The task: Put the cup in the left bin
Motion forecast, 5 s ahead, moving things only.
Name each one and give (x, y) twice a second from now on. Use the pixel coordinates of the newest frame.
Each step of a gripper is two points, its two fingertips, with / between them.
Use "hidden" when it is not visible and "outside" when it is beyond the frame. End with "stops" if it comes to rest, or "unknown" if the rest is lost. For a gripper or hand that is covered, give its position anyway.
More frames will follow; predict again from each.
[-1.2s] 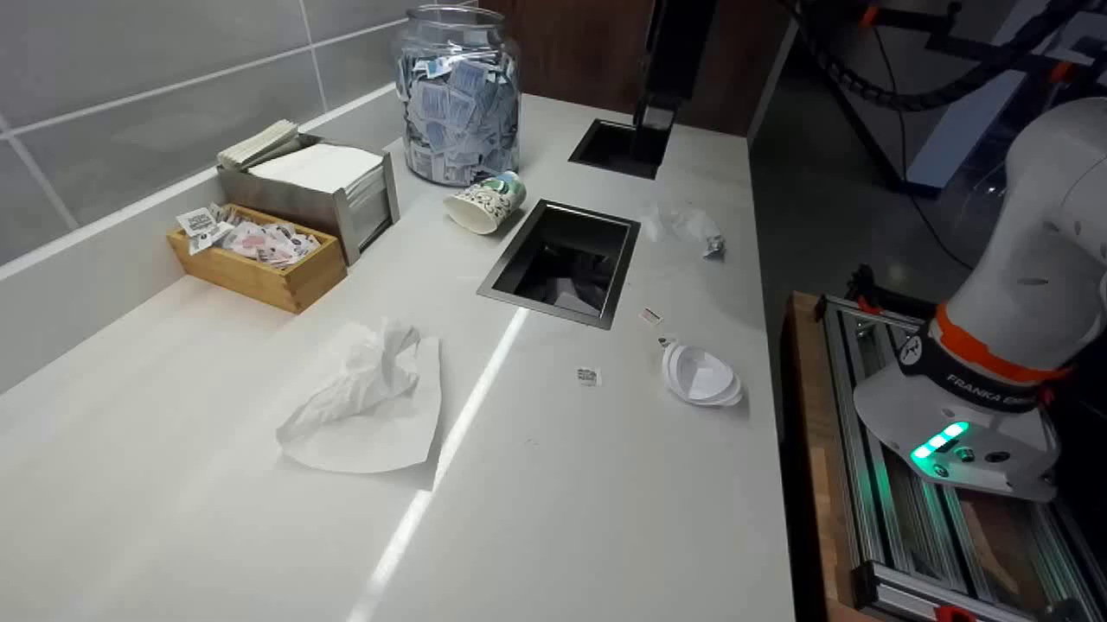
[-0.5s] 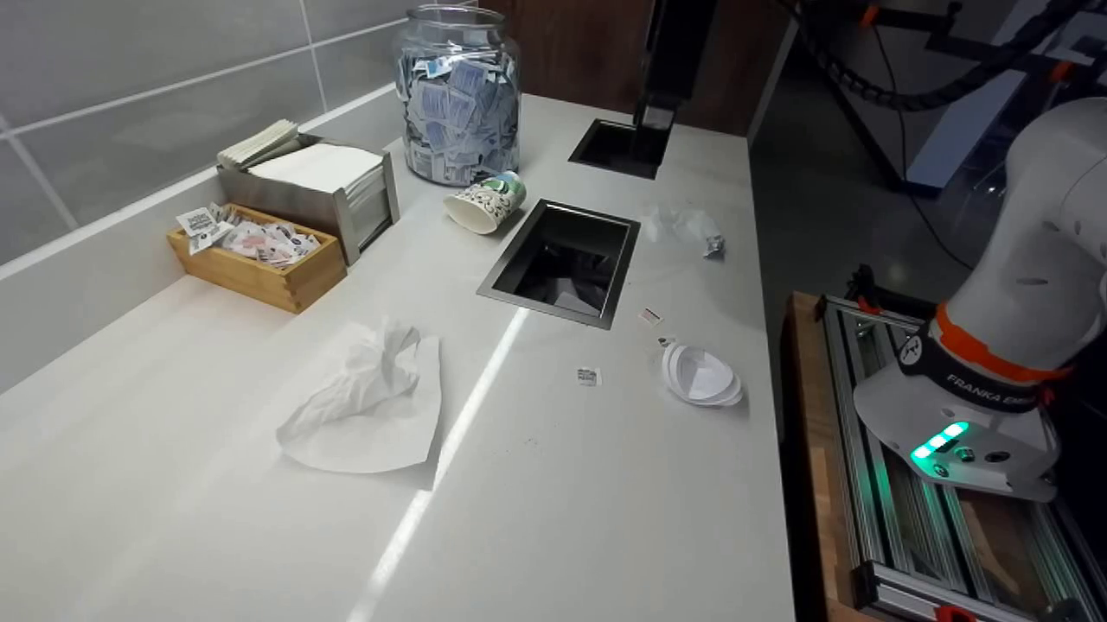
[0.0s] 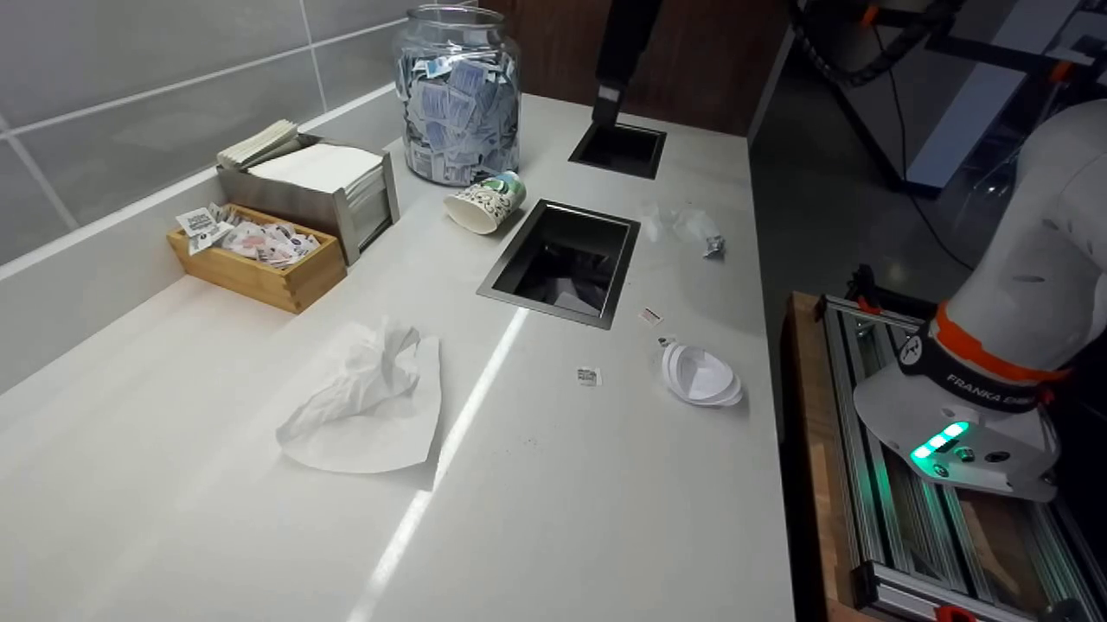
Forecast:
gripper: (622, 77)/(605, 120) (566, 106)/(548, 159) (541, 141)/(523, 194) (535, 136)/(516, 190) (511, 145)/(491, 197) (488, 161)/(470, 213) (479, 171)/(465, 223) (475, 176)/(467, 213) (475, 185)/(474, 192) (479, 177)/(479, 179) (484, 166)/(484, 169)

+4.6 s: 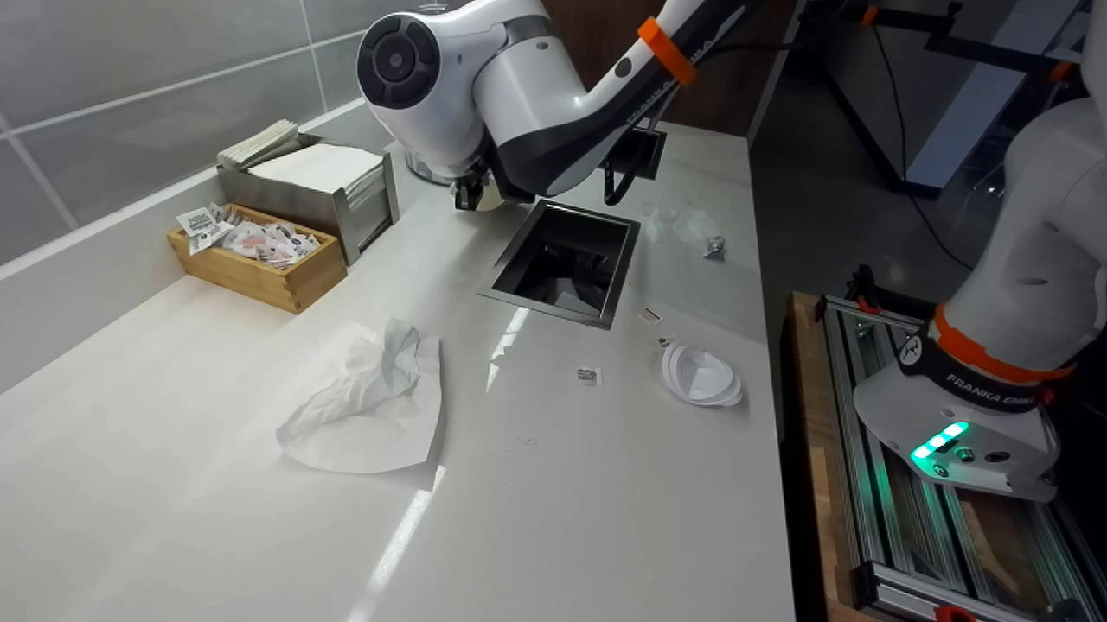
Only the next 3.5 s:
patterned paper cup: (493, 183) hidden hidden hidden (573, 285) hidden hidden hidden
gripper: (480, 177)/(480, 179) (485, 161)/(485, 164) (497, 145)/(497, 148) (532, 158)/(532, 160) (552, 152)/(549, 174) (550, 132)/(540, 191) (555, 121)/(526, 176) (567, 125)/(523, 159)

